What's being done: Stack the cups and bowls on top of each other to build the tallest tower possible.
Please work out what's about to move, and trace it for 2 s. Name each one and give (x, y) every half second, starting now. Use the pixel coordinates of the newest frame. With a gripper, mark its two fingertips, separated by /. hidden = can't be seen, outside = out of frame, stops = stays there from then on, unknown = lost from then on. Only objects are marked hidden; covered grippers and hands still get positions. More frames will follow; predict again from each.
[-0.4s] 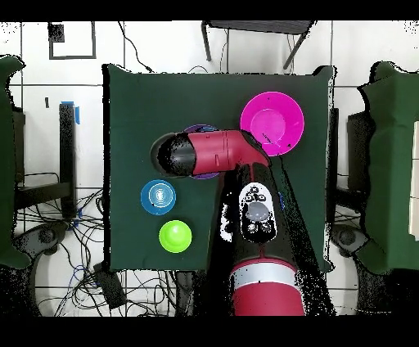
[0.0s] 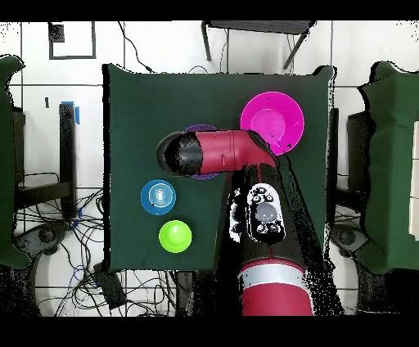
gripper: (200, 141)/(213, 145) (198, 139)/(211, 143) (190, 136)/(203, 140) (184, 134)/(197, 138) (184, 132)/(197, 137)

